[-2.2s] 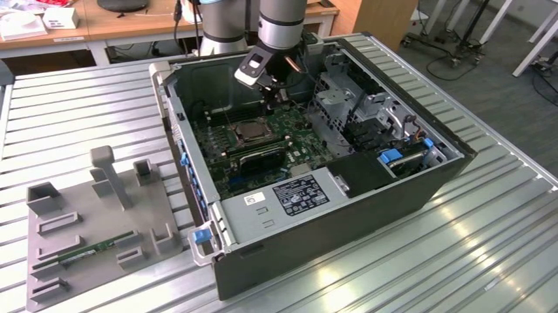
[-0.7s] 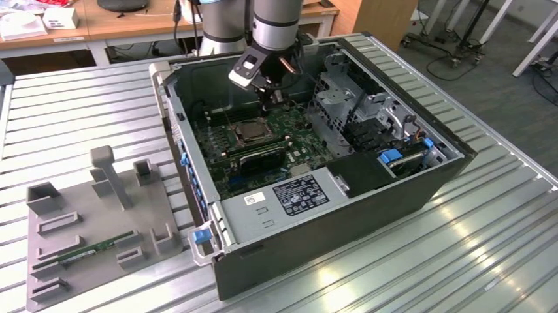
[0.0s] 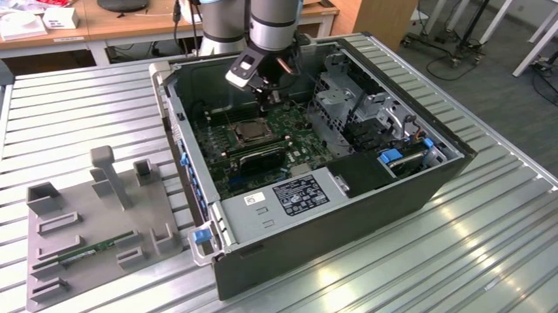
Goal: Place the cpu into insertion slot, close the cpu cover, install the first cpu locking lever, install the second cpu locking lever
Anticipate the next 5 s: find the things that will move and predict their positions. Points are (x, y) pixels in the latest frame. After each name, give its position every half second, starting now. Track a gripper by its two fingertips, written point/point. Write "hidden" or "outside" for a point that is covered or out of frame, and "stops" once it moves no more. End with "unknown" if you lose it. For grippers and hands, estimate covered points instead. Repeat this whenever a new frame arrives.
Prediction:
gripper: (263, 118)/(263, 117) (262, 118)/(261, 118) (260, 118)/(260, 118) (259, 118)/(259, 118) (258, 119)/(258, 119) (257, 119)/(257, 119) (256, 119)/(256, 119) (255, 119)/(255, 119) stops

